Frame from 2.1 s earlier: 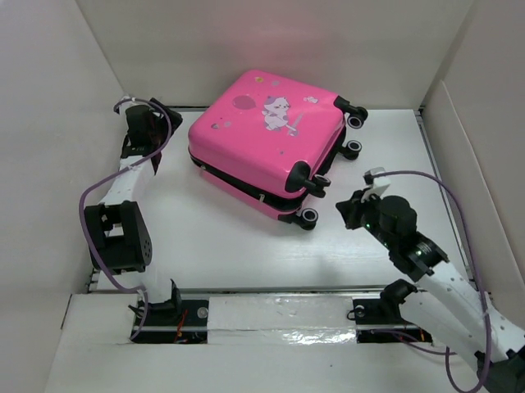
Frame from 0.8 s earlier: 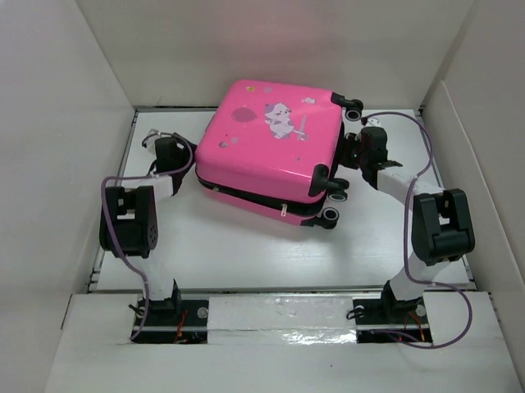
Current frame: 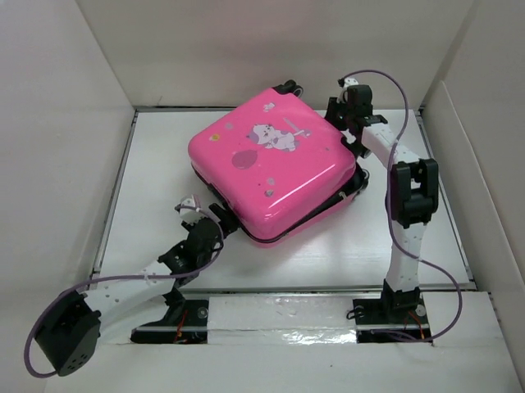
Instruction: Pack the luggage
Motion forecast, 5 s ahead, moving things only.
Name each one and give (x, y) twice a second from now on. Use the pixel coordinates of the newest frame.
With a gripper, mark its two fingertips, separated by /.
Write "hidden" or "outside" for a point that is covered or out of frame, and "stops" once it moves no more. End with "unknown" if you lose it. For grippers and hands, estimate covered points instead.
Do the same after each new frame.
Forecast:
pink hard-shell suitcase: (275, 165) (275, 169) (275, 169) (275, 169) (275, 168) (275, 166) (281, 162) (287, 158) (290, 161) (292, 168) (292, 167)
robot's left gripper: (216, 220)/(231, 213) (236, 233)/(250, 229) (243, 231)/(243, 231) (251, 237)/(258, 236) (259, 239)/(265, 239) (264, 242)/(270, 242) (283, 233)/(288, 234) (284, 230)/(298, 233) (220, 184)/(240, 177) (194, 173)/(210, 158) (212, 155)/(225, 143)
robot's right gripper: (319, 123)/(326, 122) (319, 117)/(324, 115) (325, 232)/(329, 229) (311, 249)/(319, 243) (306, 237)/(315, 231) (307, 233)/(307, 233) (306, 243)/(306, 243) (300, 241)/(300, 241) (307, 245)/(307, 245) (315, 251)/(315, 251) (302, 250)/(302, 250)

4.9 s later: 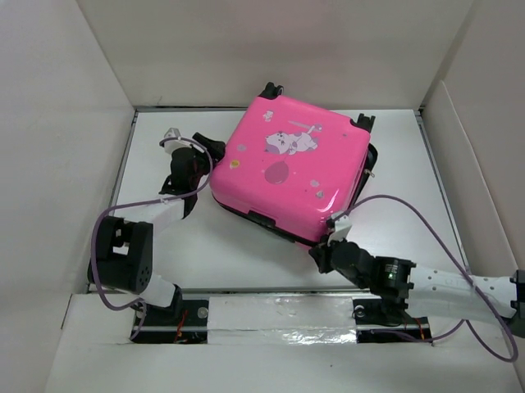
pink hard-shell suitcase: (292, 168) (292, 165) (292, 163) (291, 159) (303, 165) (321, 169) (335, 163) (344, 161) (354, 162) stops
robot's left gripper: (209, 158)/(222, 145) (212, 159)/(226, 149) (207, 158)/(222, 148) (203, 148)/(221, 140) (212, 158)/(229, 150) (226, 196)/(232, 195) (265, 209)/(272, 209) (282, 205)/(290, 206) (252, 169)/(269, 165) (268, 117)/(284, 107) (278, 115)/(293, 104)
robot's right gripper: (308, 251)/(308, 251) (279, 242)/(279, 242) (258, 233)/(258, 233) (241, 225)/(241, 225) (275, 244)/(275, 244) (324, 232)/(324, 232) (340, 224)/(340, 224) (298, 234)/(298, 234) (315, 236)/(315, 236) (309, 247)/(309, 247) (308, 249)/(320, 245)

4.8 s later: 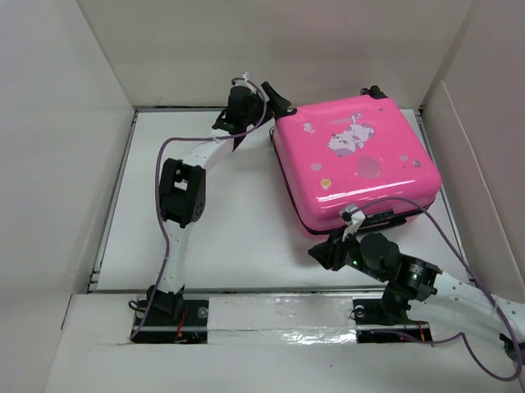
pink hard-shell suitcase: (354, 164) (354, 164) (353, 164) (355, 162) (356, 161) (345, 160) (333, 159) (301, 158) (290, 167) (290, 163) (290, 161)
robot's left gripper: (273, 114)/(289, 104) (282, 109)/(293, 100) (282, 108)/(287, 102) (284, 99)/(290, 92) (287, 94)/(292, 87) (285, 101)/(290, 94) (258, 118)/(263, 111) (201, 156)/(205, 148) (195, 150)/(200, 142) (175, 152)/(184, 139) (278, 227)/(278, 227)
robot's right gripper: (308, 249)/(313, 246) (311, 249)/(328, 246) (301, 243)/(318, 239) (305, 240)/(321, 237) (308, 234)/(319, 233) (311, 231)/(311, 231) (331, 240)/(331, 240) (335, 227)/(335, 227) (312, 248)/(312, 248) (319, 238)/(319, 238) (320, 236)/(320, 236)

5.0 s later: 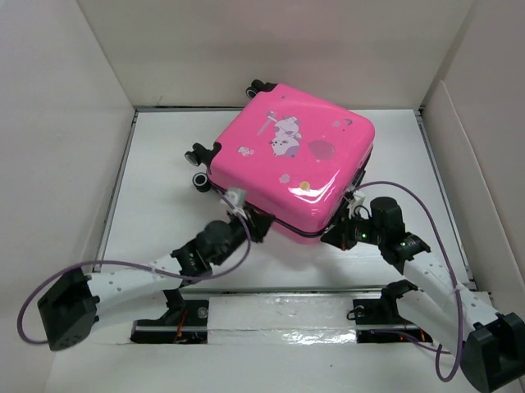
pink hard-shell suitcase: (290, 161) (291, 160) (295, 155) (297, 152) (297, 152) (297, 152) (299, 152) (308, 153) (338, 155) (340, 151) (345, 160)
robot's left gripper: (271, 213)/(271, 213) (300, 229)/(300, 229) (319, 225)/(319, 225) (243, 193)/(262, 193) (190, 171)/(205, 156) (203, 157)/(216, 142) (212, 143)/(219, 134) (211, 149)/(218, 139) (270, 190)/(281, 187) (319, 213)/(319, 213) (308, 188)/(325, 192)
robot's right gripper: (320, 236)/(320, 236) (320, 237)/(320, 237) (316, 234)/(316, 234) (314, 229)/(314, 229) (314, 230)/(314, 230) (313, 230)/(313, 230) (314, 231)/(314, 231) (314, 230)/(314, 230) (309, 222)/(309, 222) (303, 227)/(303, 227) (324, 239)/(324, 239)

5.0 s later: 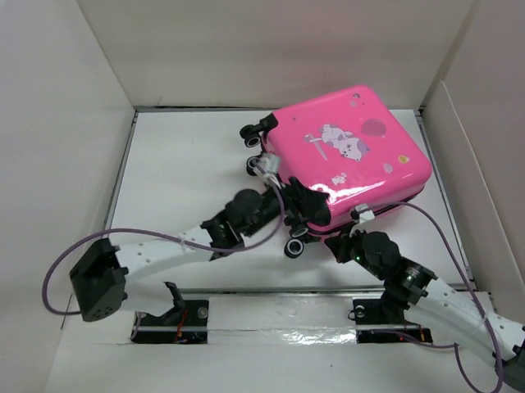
pink hard-shell suitcase: (345, 160) (345, 160) (345, 160) (345, 160) (341, 159) (309, 152) (303, 153) (299, 153) (298, 154) (300, 153) (303, 152)
robot's left gripper: (308, 188)/(325, 192) (225, 127)/(247, 126) (246, 119)/(264, 129) (252, 130)/(260, 137) (243, 138)/(255, 142) (226, 183)/(236, 182) (232, 197)/(243, 196) (246, 201)/(250, 201) (250, 190)/(260, 192) (331, 212)/(346, 224) (354, 199)/(366, 209)
robot's right gripper: (324, 239)/(324, 239) (324, 240)/(324, 240) (324, 240)/(324, 240) (324, 241)/(324, 241) (331, 236)/(331, 236) (341, 214)/(341, 214) (337, 218)/(337, 218) (356, 200)/(356, 200) (348, 211)/(348, 211) (349, 212)/(349, 212) (355, 213)/(355, 213)

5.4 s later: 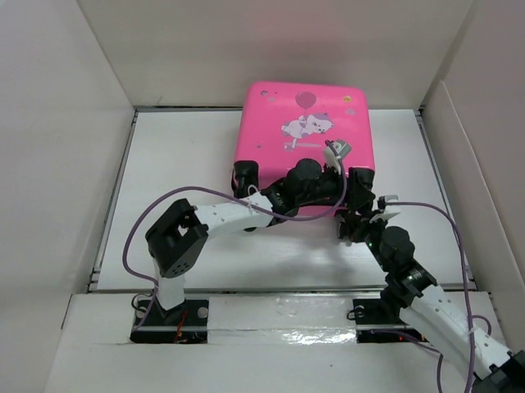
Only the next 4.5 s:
pink hard-shell suitcase: (305, 151) (299, 145) (296, 148) (295, 149) (299, 148) (300, 147) (307, 149) (317, 152) stops
robot's left gripper: (359, 186)/(372, 194) (351, 179)/(364, 185) (236, 169)/(256, 166) (210, 198)/(234, 191) (218, 189)/(234, 186) (222, 182)/(238, 179) (240, 186)/(253, 186) (278, 200)/(291, 201) (254, 192)/(265, 191) (256, 193)/(267, 192)
robot's right gripper: (344, 214)/(344, 214) (323, 212)/(323, 212) (313, 214)/(313, 214) (314, 215)/(314, 215) (315, 216)/(315, 216) (314, 216)/(314, 216) (319, 212)/(319, 212) (309, 211)/(309, 211) (337, 218)/(345, 218) (331, 216)/(342, 215)

